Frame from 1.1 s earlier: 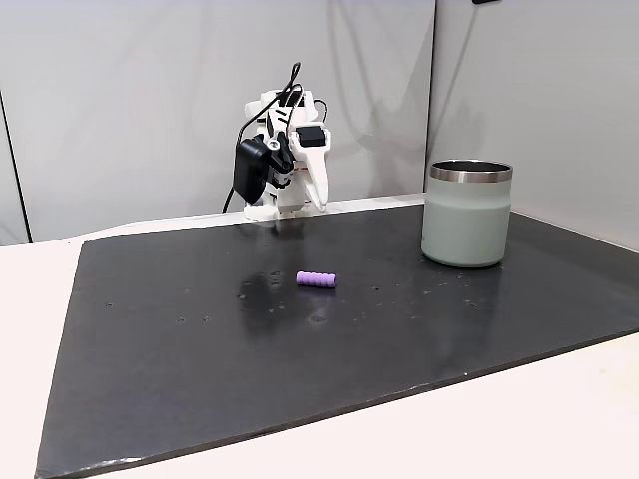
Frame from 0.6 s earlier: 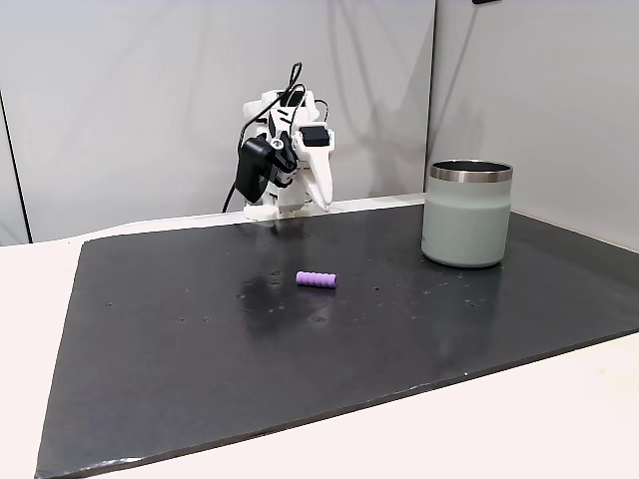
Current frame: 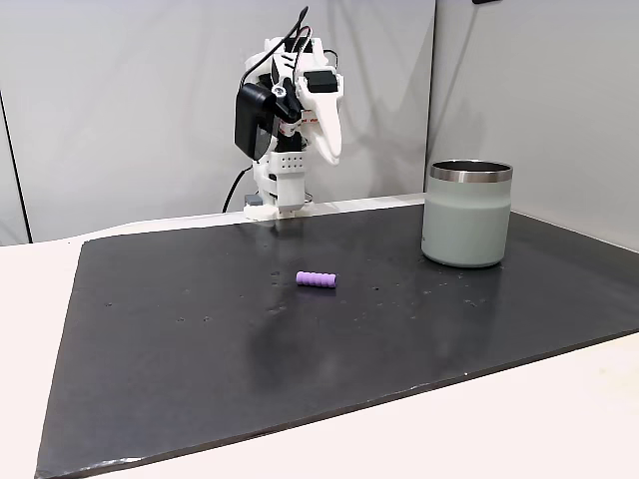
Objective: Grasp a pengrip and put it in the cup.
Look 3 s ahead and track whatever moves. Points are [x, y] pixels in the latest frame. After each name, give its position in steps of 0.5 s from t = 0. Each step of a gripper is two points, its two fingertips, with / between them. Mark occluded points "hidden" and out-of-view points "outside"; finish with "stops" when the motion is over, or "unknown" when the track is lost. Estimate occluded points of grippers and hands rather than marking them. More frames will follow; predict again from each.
purple ribbed pen grip: [316, 279] [316, 279] [316, 279] [317, 279] [318, 276] [333, 249] [419, 141]
white robot gripper: [336, 156]/[334, 163] [336, 184]/[337, 189] [326, 232]/[332, 231] [317, 269]/[326, 262] [312, 280]/[321, 274] [327, 254]/[334, 249] [418, 143]/[413, 143]

